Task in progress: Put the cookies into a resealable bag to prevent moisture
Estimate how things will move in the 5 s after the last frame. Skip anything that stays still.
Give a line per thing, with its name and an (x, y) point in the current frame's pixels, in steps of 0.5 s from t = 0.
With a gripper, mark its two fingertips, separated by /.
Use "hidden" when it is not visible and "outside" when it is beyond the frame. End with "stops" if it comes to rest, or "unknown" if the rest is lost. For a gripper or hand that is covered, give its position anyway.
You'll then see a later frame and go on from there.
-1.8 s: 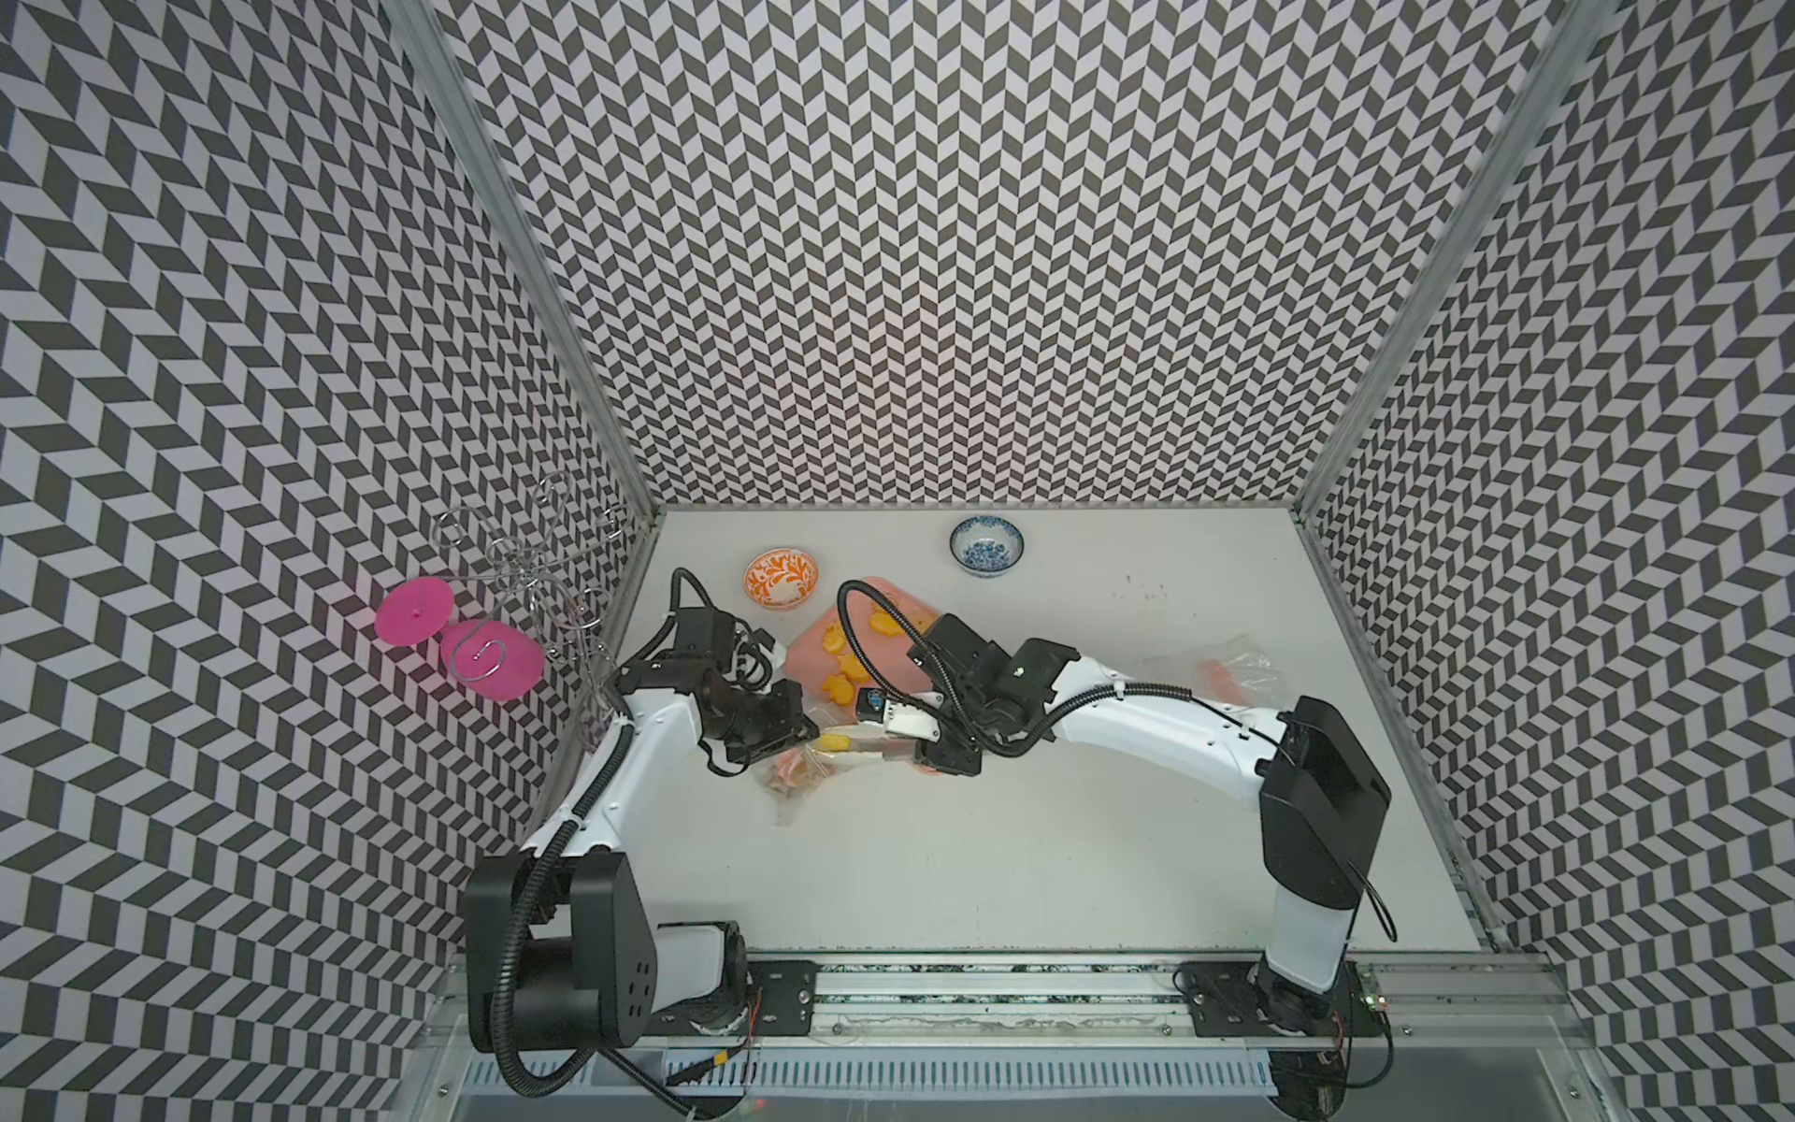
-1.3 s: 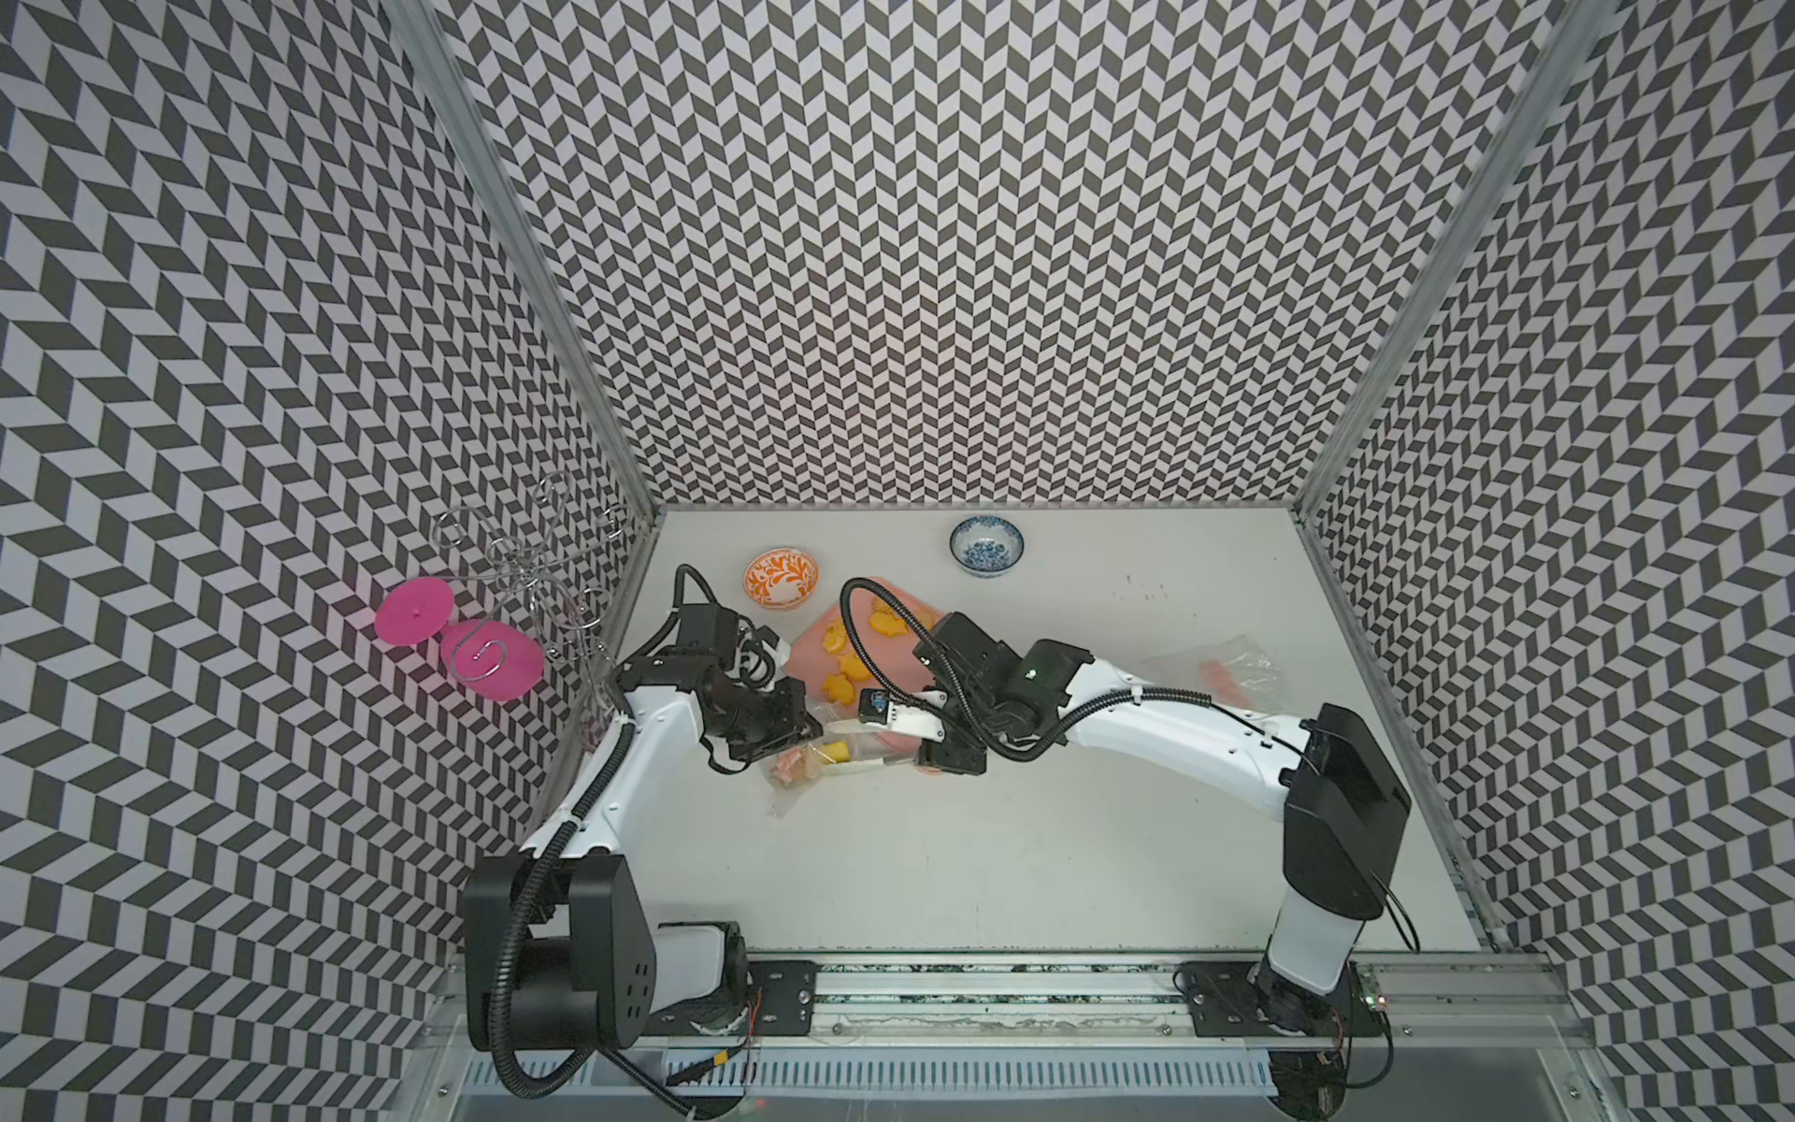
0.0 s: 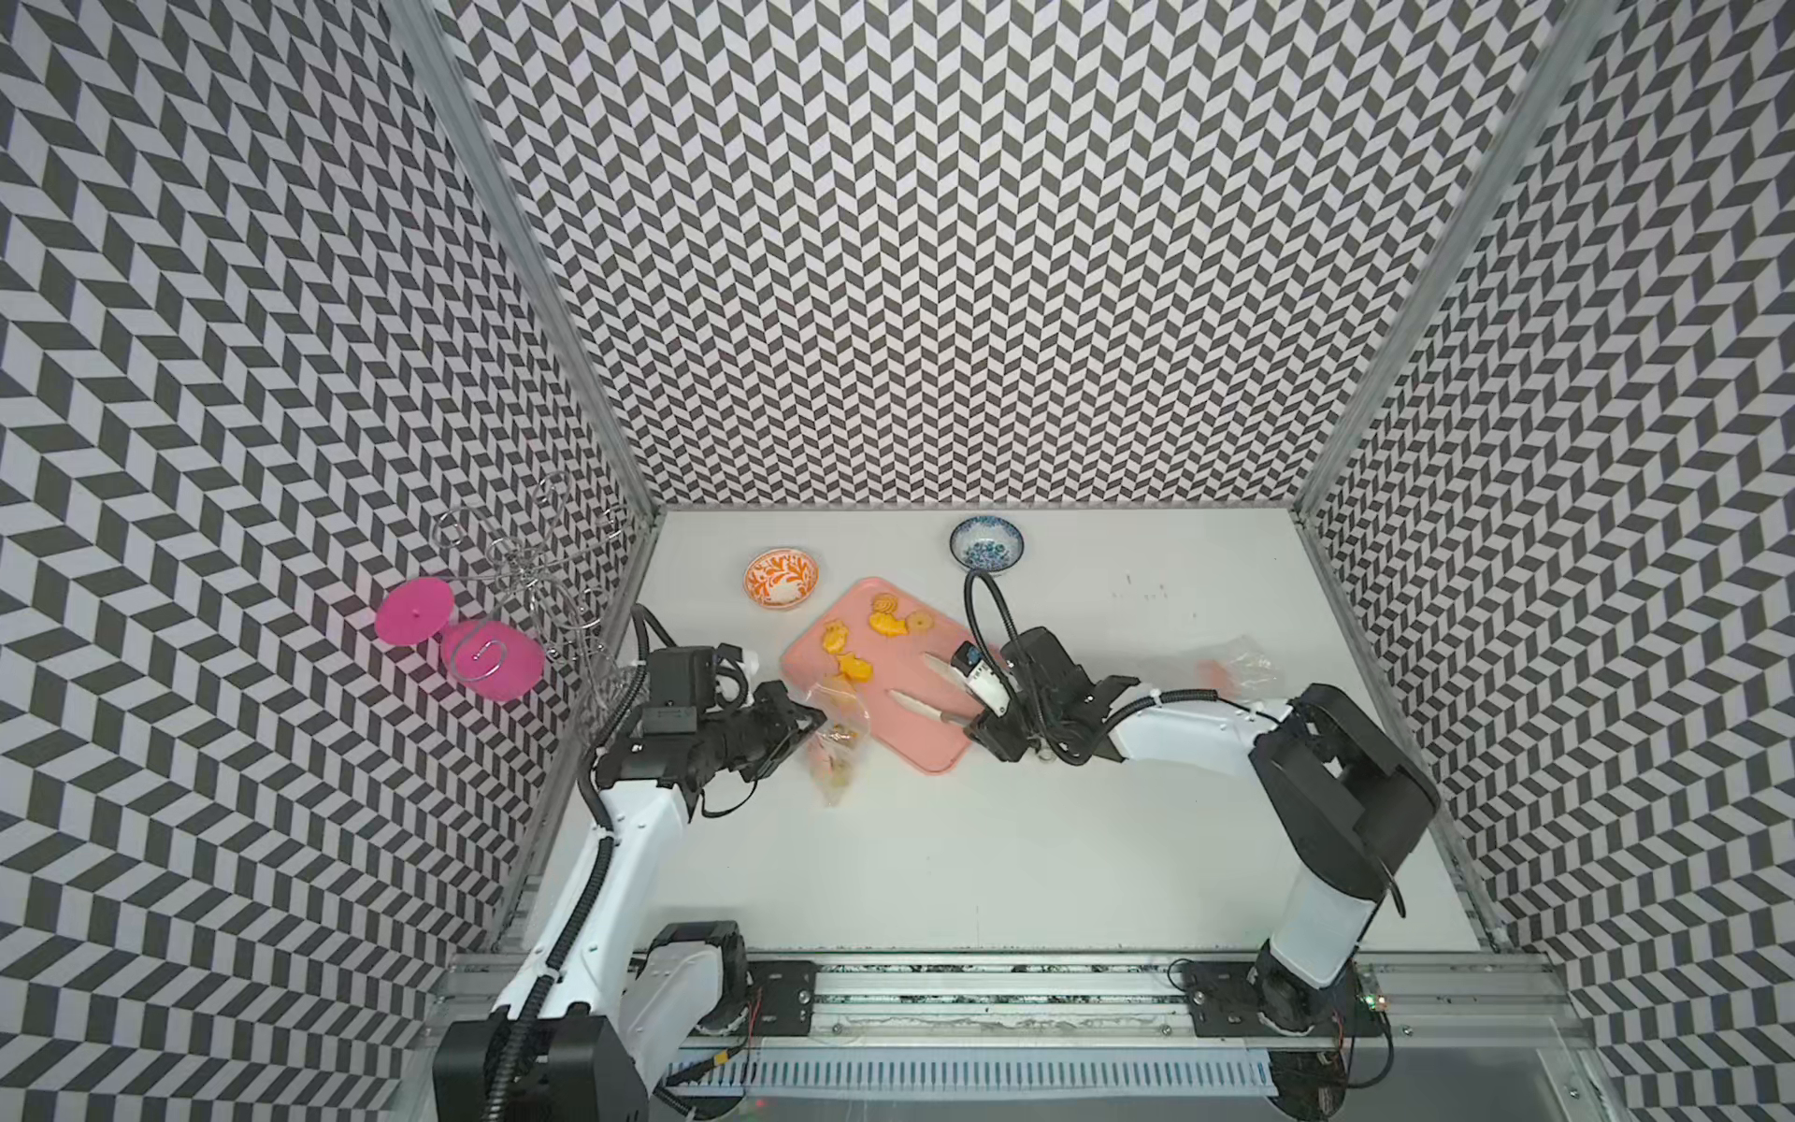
clear resealable bag with cookies: (836, 743) (846, 751) (845, 755) (841, 756) (835, 759) (857, 775) (909, 799) (941, 806) stops
yellow cookie: (833, 771) (840, 776) (838, 780) (832, 781) (827, 784) (858, 802) (918, 827) (947, 834) stops
left gripper: (825, 715)/(825, 721) (837, 723)/(837, 729) (837, 725)/(837, 730) (835, 721)/(833, 728) (834, 717)/(829, 727) (841, 690)/(827, 725) (899, 712)/(888, 751) (951, 758)/(950, 784) (965, 768)/(966, 783) stops
right gripper: (965, 729)/(987, 707) (952, 748)/(983, 718) (904, 762)/(934, 729) (868, 763)/(890, 737) (861, 753)/(873, 742) (883, 778)/(892, 770) (946, 787)/(951, 778) (983, 781)/(986, 775) (987, 779)/(990, 774) (984, 777)/(987, 765) (978, 777)/(981, 757)

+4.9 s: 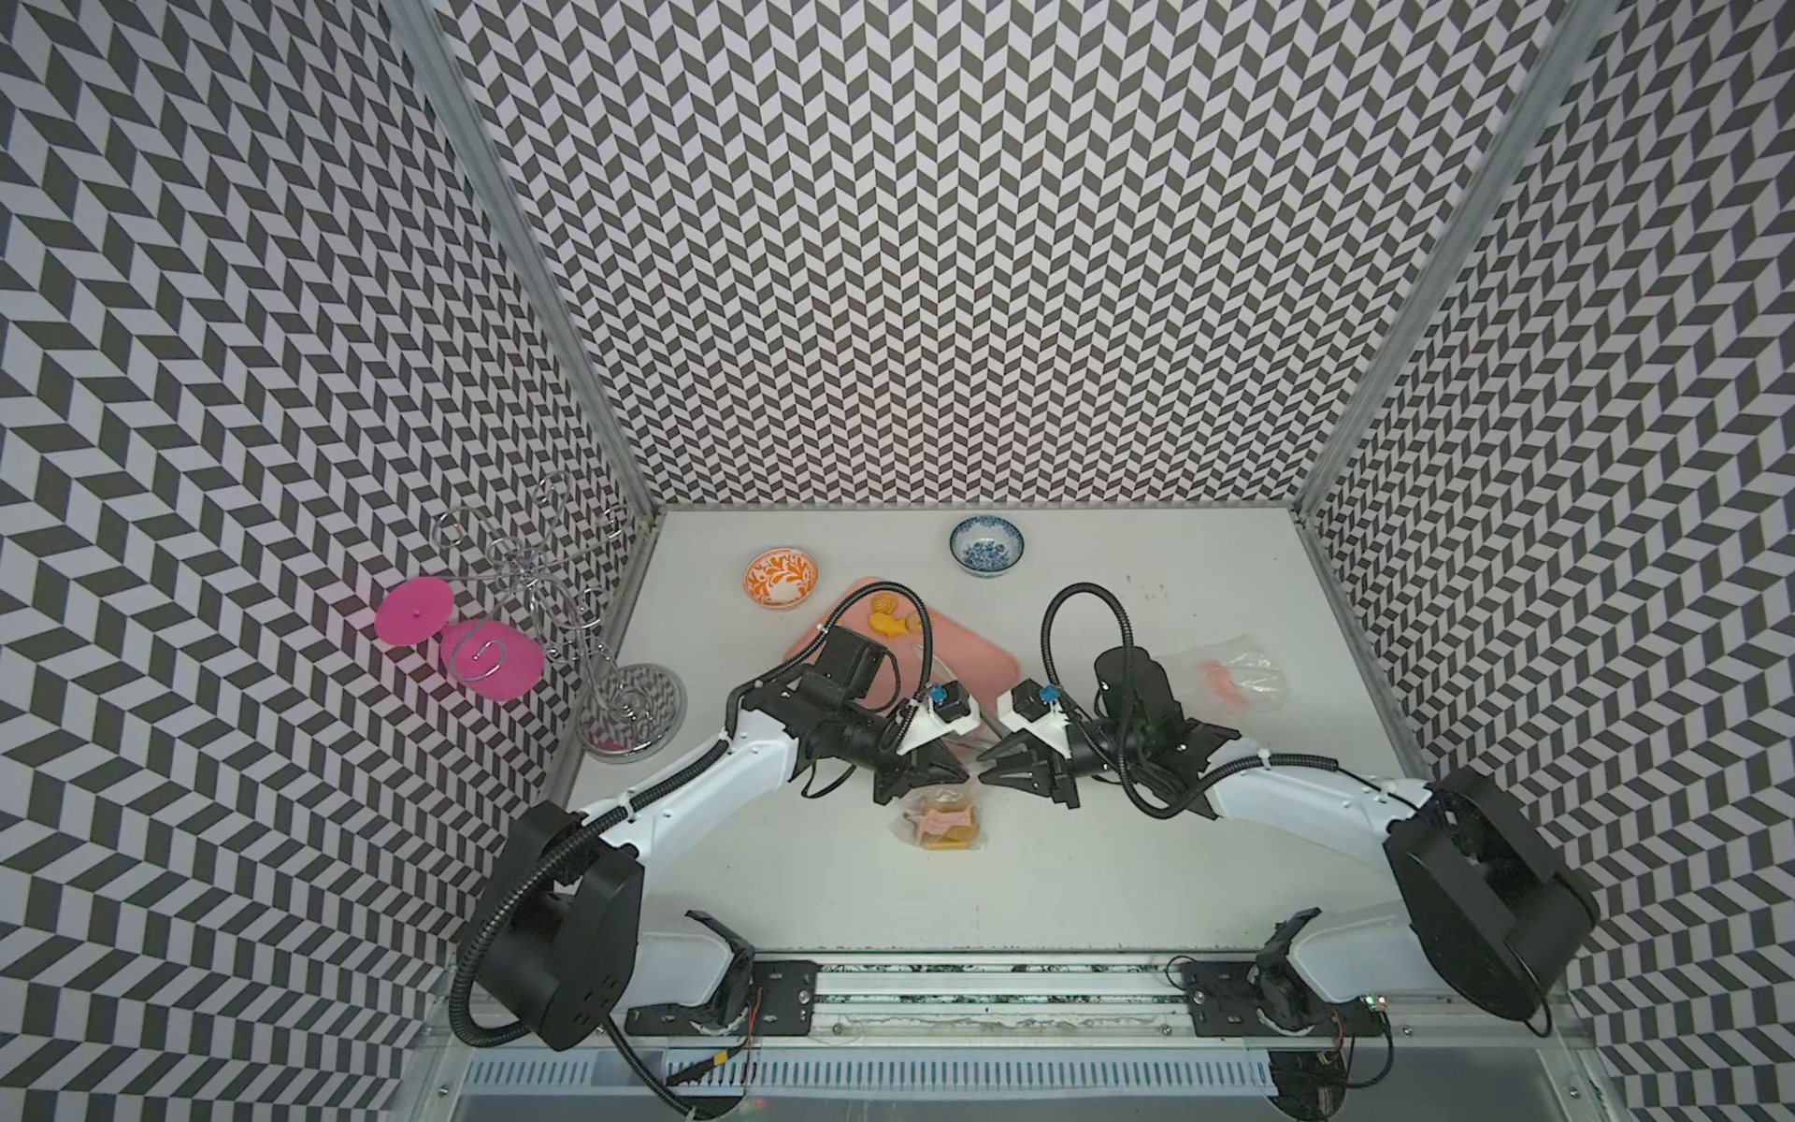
right gripper: (979, 777)/(982, 755) (975, 779)/(978, 768) (975, 778)/(977, 773) (981, 775)/(983, 770) (994, 771)/(997, 765) (1014, 769)/(1017, 763) (1018, 774)/(1021, 768) (1013, 777)/(1021, 742) (958, 767)/(961, 741) (946, 774)/(949, 750) (946, 774)/(949, 761)

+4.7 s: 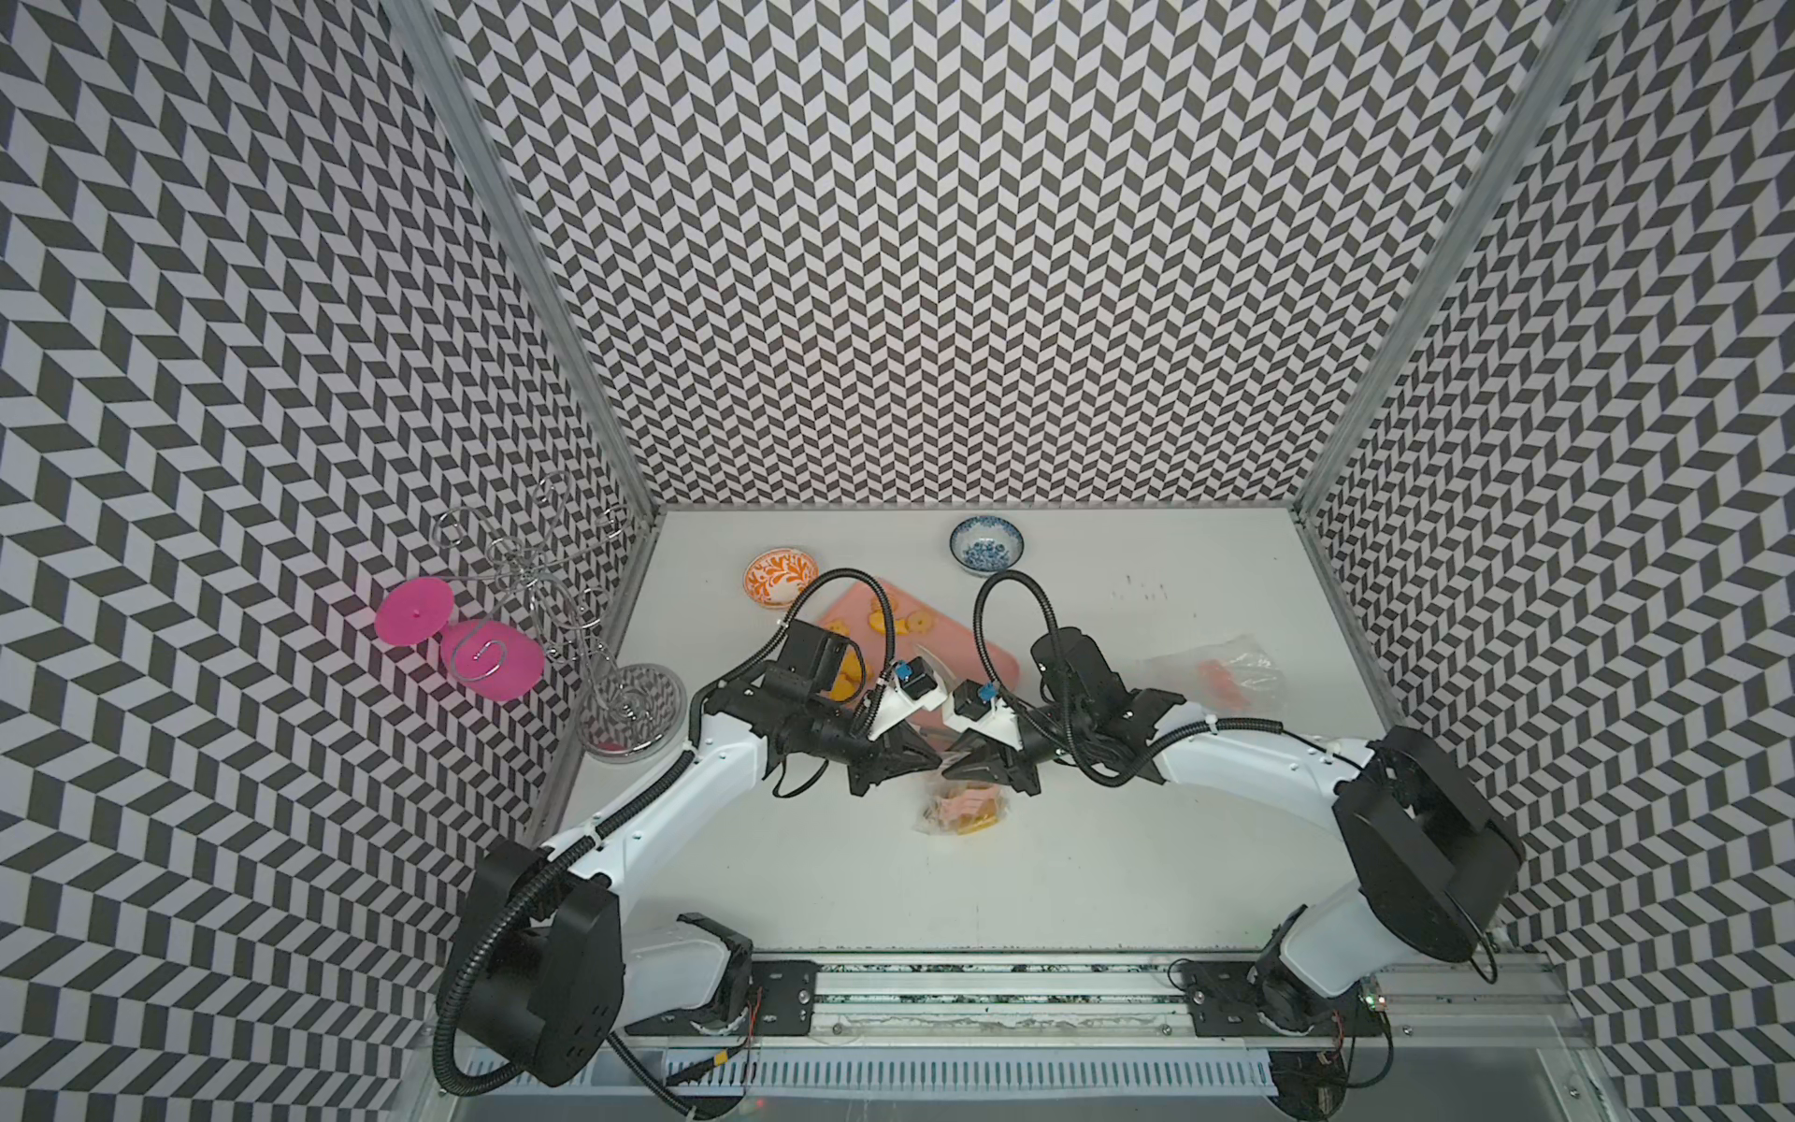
clear resealable bag with cookies: (965, 797) (963, 799) (963, 798) (964, 796) (965, 794) (966, 785) (968, 774) (1023, 693) (1035, 633) (1037, 603) (1035, 600)
yellow cookie: (973, 819) (971, 821) (970, 821) (970, 819) (970, 817) (970, 808) (970, 797) (1033, 724) (1038, 662) (1041, 635) (1041, 634)
left gripper: (940, 760)/(940, 766) (938, 762)/(938, 768) (937, 762)/(937, 767) (937, 760)/(937, 765) (937, 758)/(937, 763) (938, 750)/(938, 755) (940, 741)/(940, 746) (983, 659)/(983, 664) (996, 611)/(994, 619) (997, 580)/(983, 600) (993, 575)/(965, 609)
right gripper: (942, 774)/(945, 755) (948, 774)/(951, 765) (964, 771)/(967, 766) (986, 766)/(989, 761) (1008, 761)/(1011, 756) (1020, 756)/(1023, 751) (1029, 752)/(1032, 746) (1072, 655)/(1075, 650) (1080, 604)/(1082, 598) (1098, 581)/(1114, 572) (1164, 651)/(1169, 624)

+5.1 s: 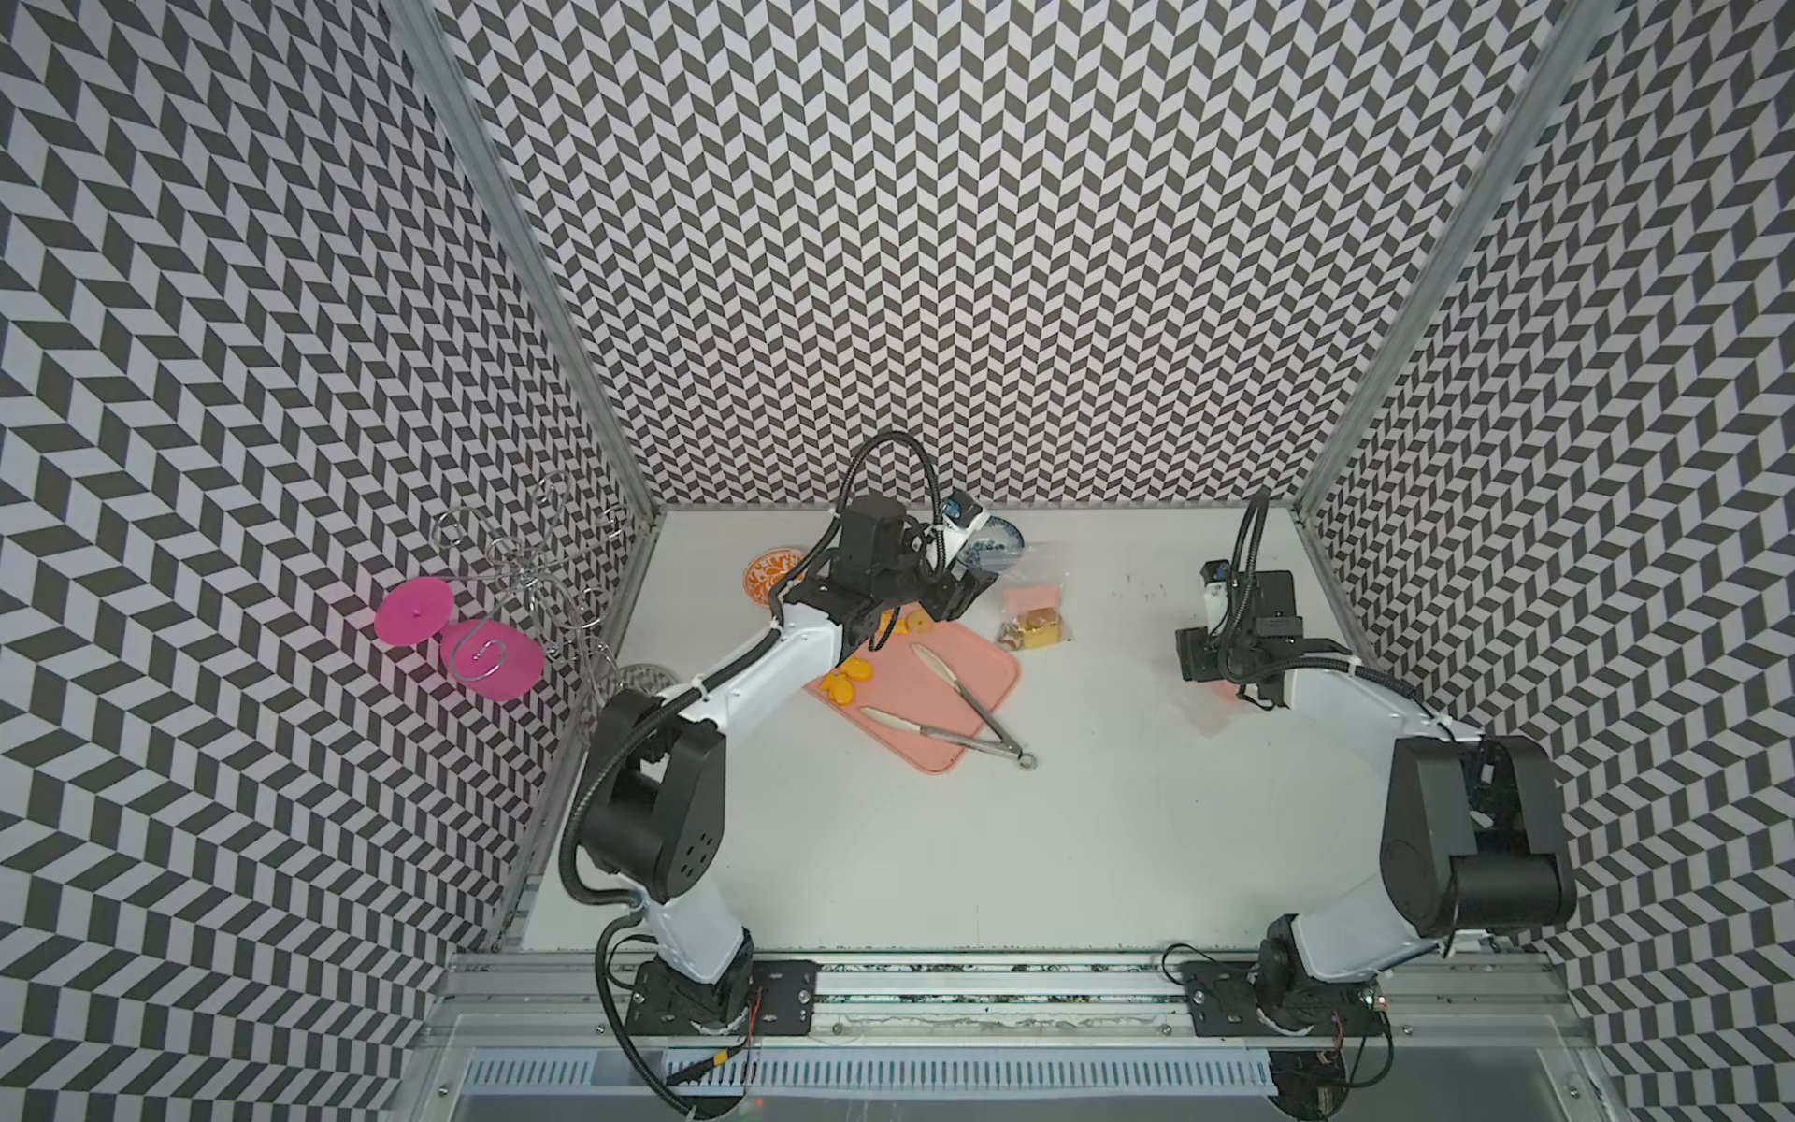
clear resealable bag with pink label: (1220, 687) (1215, 706) (1133, 703) (1045, 698) (996, 692) (994, 690) (960, 692) (897, 733) (868, 759) stops
left gripper: (993, 575)/(962, 611) (974, 680)/(949, 711) (991, 683)/(967, 718) (1008, 679)/(987, 718) (1005, 680)/(995, 711) (986, 688)/(986, 699) (933, 694)/(933, 706) (869, 736)/(869, 745) (842, 760)/(842, 768) (842, 754)/(842, 762) (845, 743)/(845, 751)
right gripper: (1181, 670)/(1181, 640) (1183, 718)/(1173, 684) (1117, 706)/(1111, 686) (1045, 693)/(1045, 684) (1008, 690)/(1008, 679) (1008, 692)/(1008, 681) (974, 686)/(974, 677) (909, 736)/(912, 730) (883, 771)/(886, 766) (879, 769)/(893, 748) (912, 751)/(938, 722)

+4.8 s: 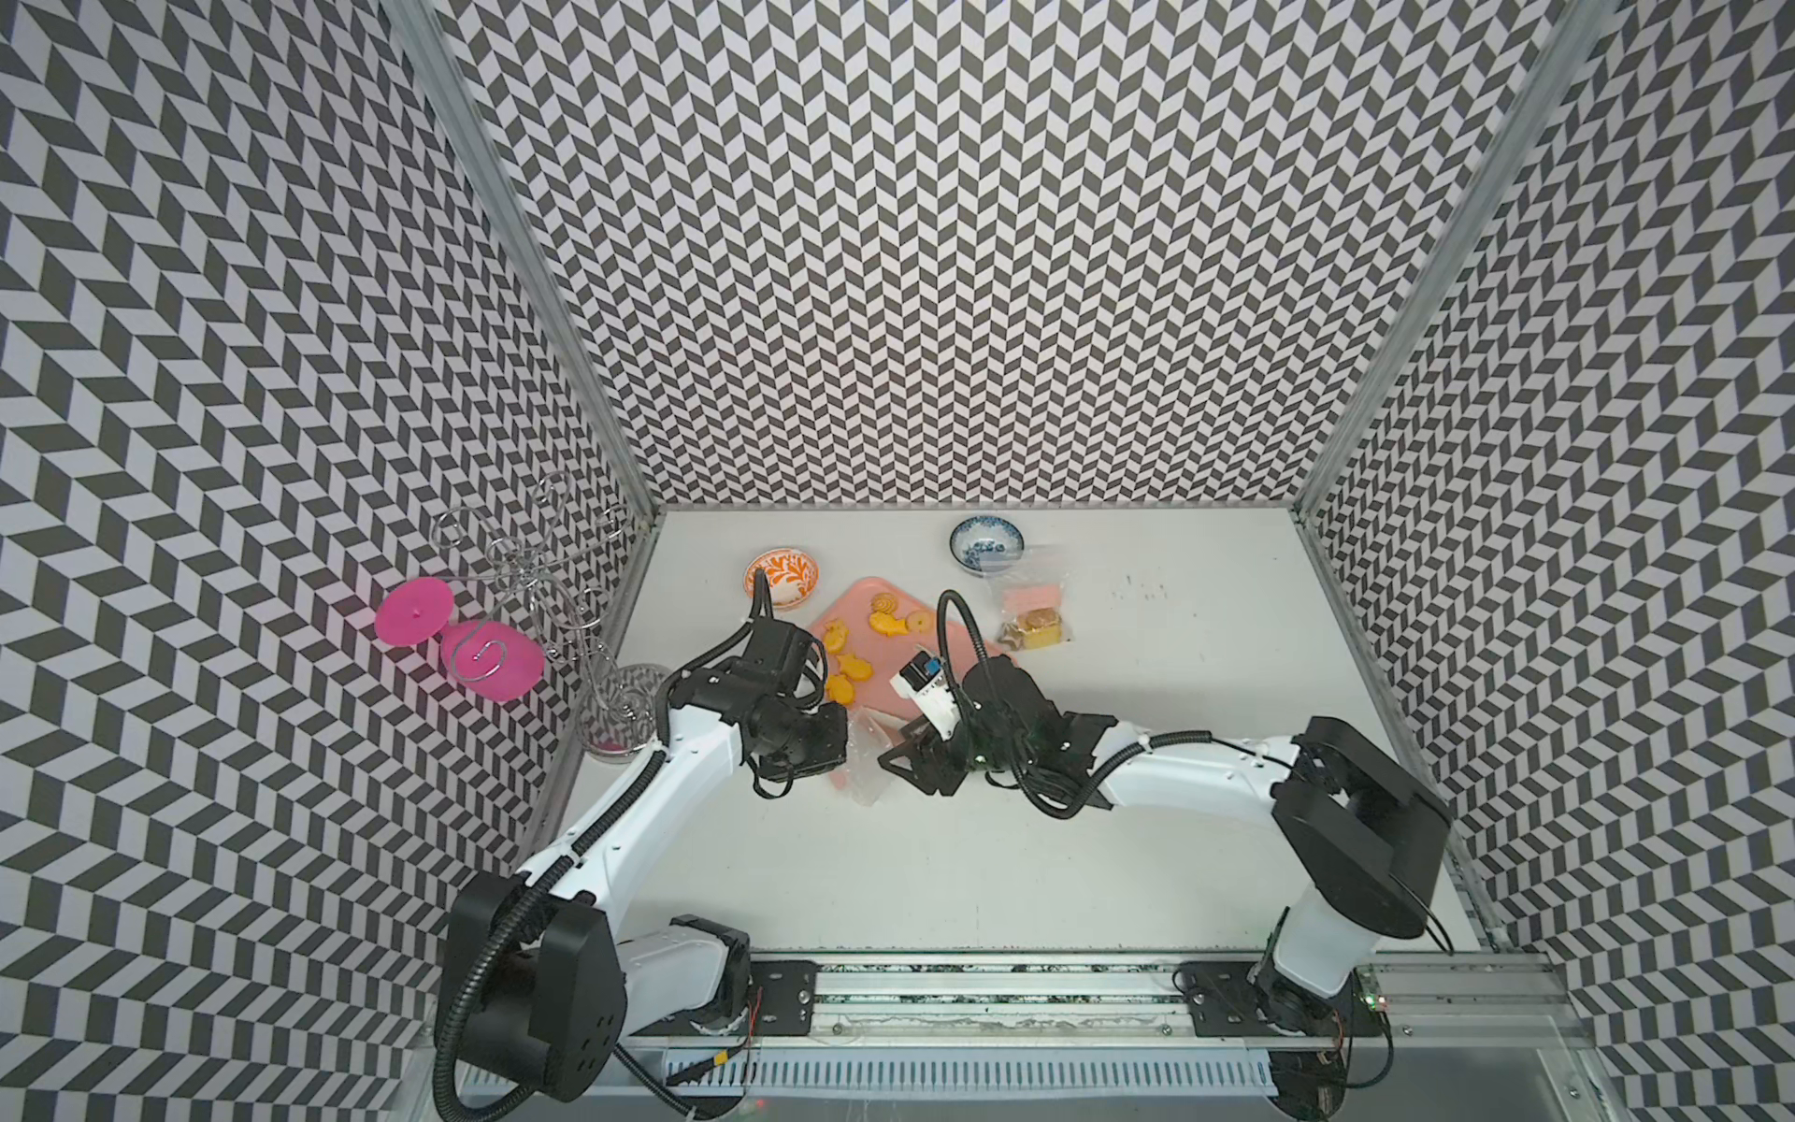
clear resealable bag with pink label: (867, 755) (867, 749) (869, 744) (866, 742) (864, 741) (855, 738) (837, 734) stops
metal tongs with white tips: (954, 712) (954, 712) (954, 712) (950, 712) (948, 712) (955, 711) (955, 695) (939, 681) (922, 683) stops
left gripper: (844, 746)/(844, 755) (847, 738)/(847, 746) (854, 733)/(854, 741) (850, 734)/(850, 742) (847, 735)/(847, 743) (839, 734)/(839, 742) (820, 731)/(820, 739) stops
right gripper: (878, 763)/(900, 729) (974, 743)/(1002, 719) (970, 756)/(998, 726) (959, 749)/(987, 721) (952, 742)/(980, 718) (961, 733)/(980, 715) (966, 713)/(979, 698) (951, 701)/(965, 682) (932, 702)/(947, 681) (918, 699)/(934, 679) (933, 697)/(945, 682)

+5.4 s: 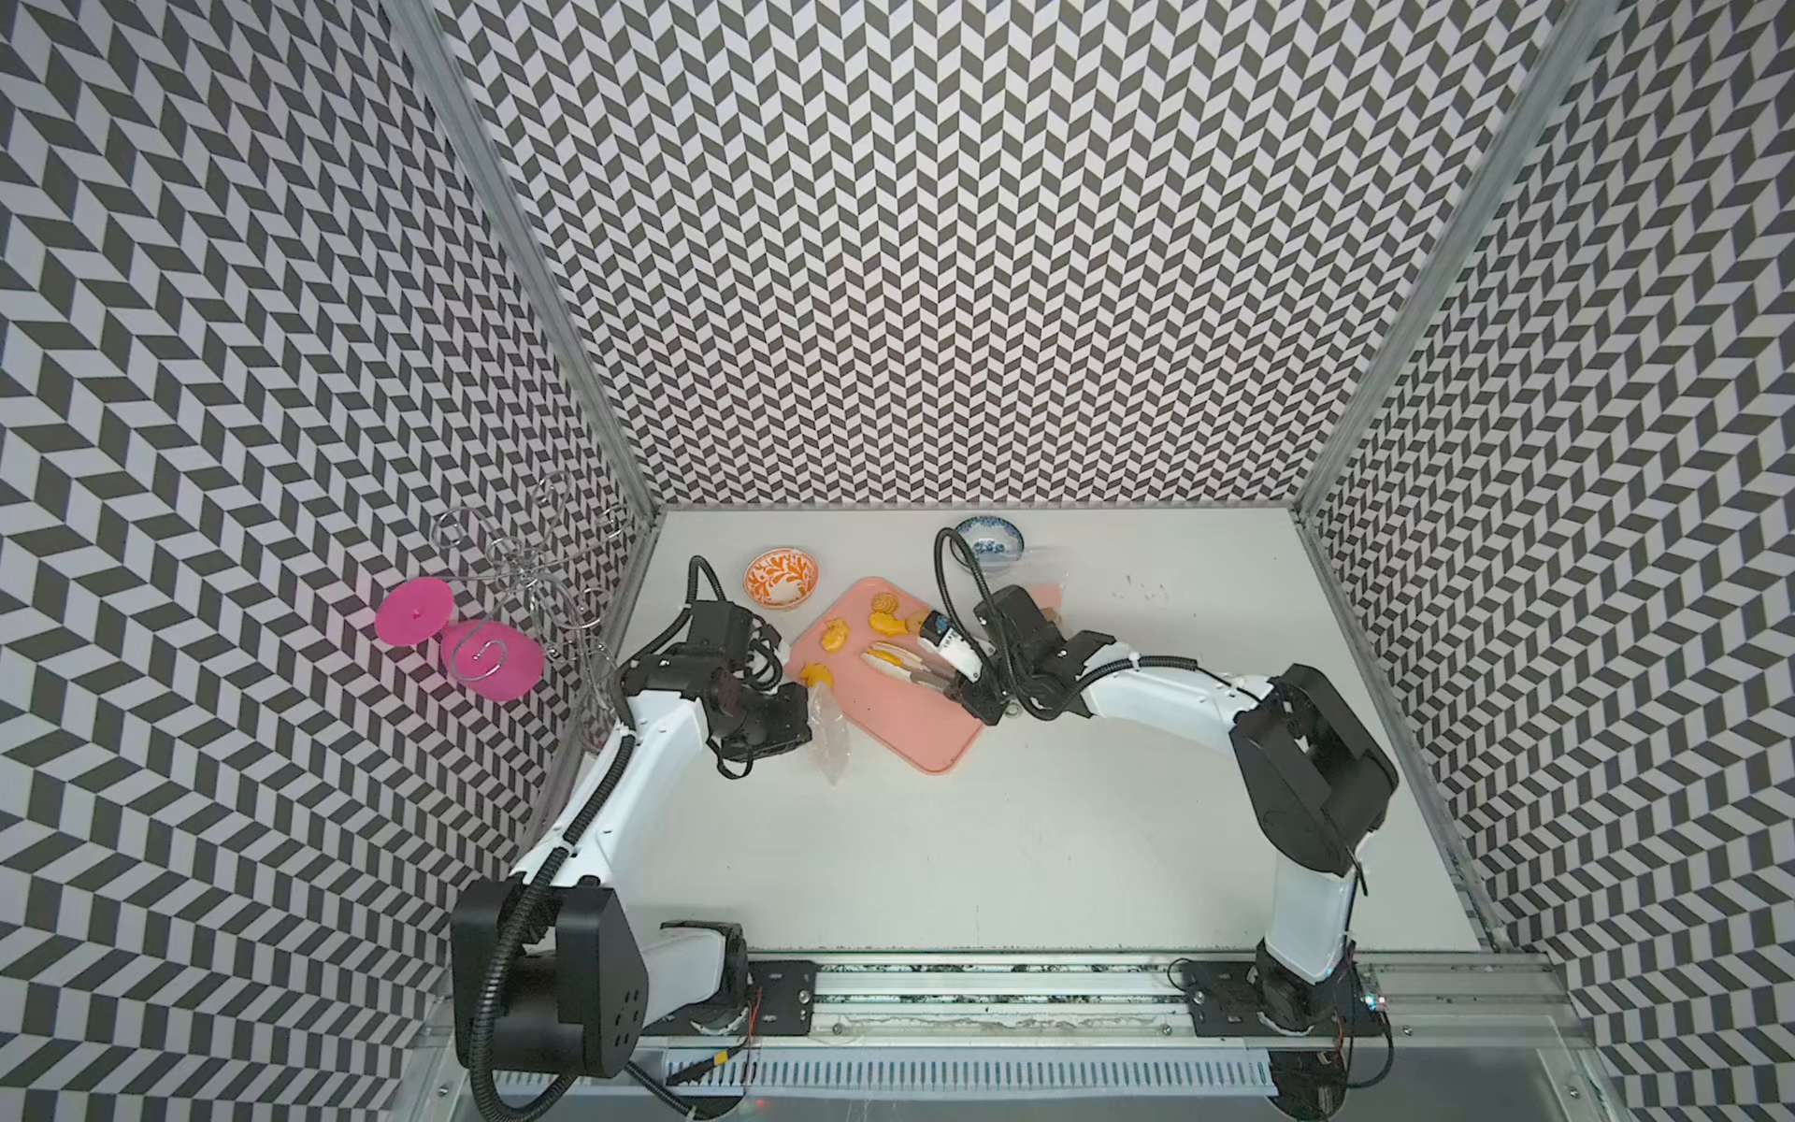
clear resealable bag with pink label: (825, 732) (839, 721) (844, 710) (837, 714) (819, 743) (821, 755) (816, 771) stops
metal tongs with white tips: (937, 679) (956, 707) (956, 696) (933, 717) (928, 714) (929, 713) (945, 690) (956, 721) (946, 711) (923, 704) (914, 701)
yellow cookie: (883, 662) (900, 684) (892, 665) (869, 696) (864, 700) (849, 727) (819, 785) stops
left gripper: (811, 732)/(811, 741) (825, 718)/(825, 726) (836, 704)/(836, 710) (842, 696)/(842, 704) (854, 700)/(854, 709) (846, 719)/(846, 727) (839, 721)/(839, 729) (836, 726)/(836, 735) stops
right gripper: (948, 693)/(956, 682) (970, 721)/(979, 707) (973, 712)/(984, 698) (951, 731)/(960, 717) (942, 728)/(951, 712) (944, 727)/(958, 705) (968, 701)/(979, 684) (970, 738)/(982, 721) (950, 731)/(970, 713) (933, 726)/(956, 704) (926, 724)/(951, 701)

